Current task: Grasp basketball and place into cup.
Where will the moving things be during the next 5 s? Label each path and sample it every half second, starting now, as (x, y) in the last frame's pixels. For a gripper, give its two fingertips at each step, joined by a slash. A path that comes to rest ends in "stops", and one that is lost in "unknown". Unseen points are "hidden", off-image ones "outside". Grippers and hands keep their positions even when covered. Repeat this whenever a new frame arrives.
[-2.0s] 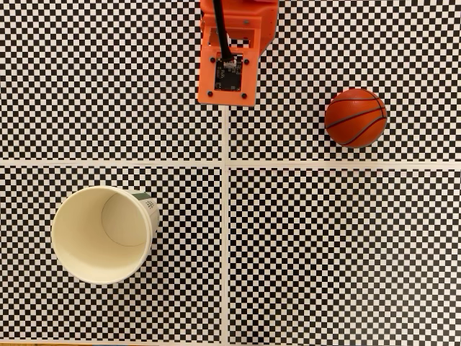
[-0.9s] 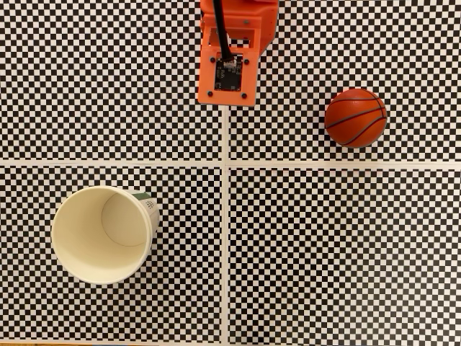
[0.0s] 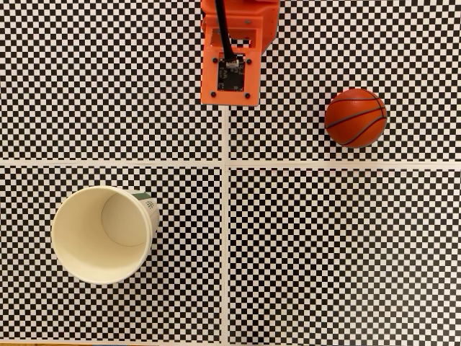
orange robot gripper: (228, 43)/(239, 38) (228, 35)/(241, 31) (249, 89)/(310, 69) (282, 100)/(328, 79) (287, 104)/(337, 67) (292, 107)/(346, 55) (299, 121)/(353, 64) (323, 134)/(371, 77) (338, 145)/(384, 89) (329, 158)/(379, 103) (320, 163)/(375, 110)

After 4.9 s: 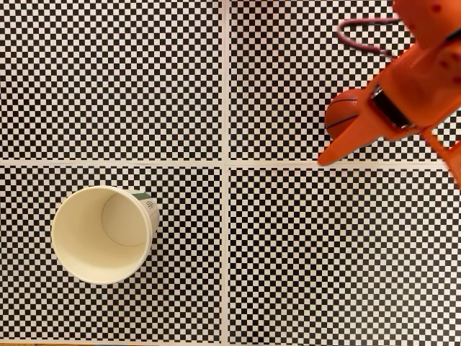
small orange basketball: (356, 118) (356, 118) (356, 118) (356, 118) (356, 118) (356, 118) (357, 118) (361, 113) (360, 122) (310, 131) (241, 149)
orange robot gripper: (321, 164)/(376, 110) (313, 160)/(370, 110) (313, 155)/(370, 107) (316, 155)/(372, 105) (313, 155)/(371, 105) (310, 150)/(372, 103) (318, 136)/(374, 102) (330, 122)/(378, 96) (325, 130)/(385, 101) (264, 135)/(342, 109) (189, 143)/(280, 128)

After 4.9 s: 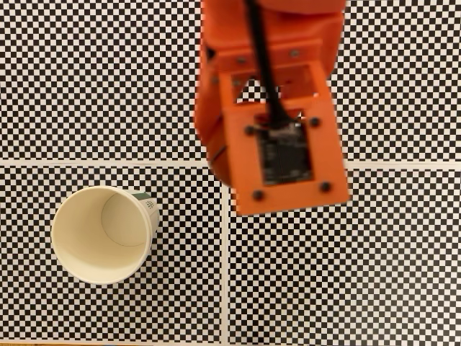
small orange basketball: (254, 143) (190, 173) (151, 193) (111, 213) (72, 234) (71, 240) (70, 246) (74, 249) (95, 241) (116, 233) (124, 229)
white paper cup: (105, 234) (105, 234) (105, 234) (105, 234) (105, 234) (105, 234) (105, 234) (106, 235) (107, 239) (109, 242) (110, 244)
orange robot gripper: (201, 138)/(292, 121) (140, 160)/(233, 156) (106, 175)/(195, 181) (72, 189)/(157, 206) (37, 204)/(119, 231) (37, 210)/(119, 237) (36, 215)/(119, 244) (45, 212)/(129, 239) (91, 172)/(178, 189) (137, 131)/(227, 139) (161, 95)/(252, 100)

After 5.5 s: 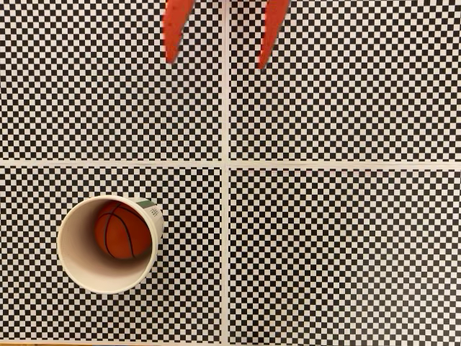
orange robot gripper: (170, 62)/(261, 68) (196, 133)/(242, 134) (222, 128)/(249, 128) (231, 87)/(246, 87) (235, 50)/(247, 48) (238, 43)/(250, 39) stops

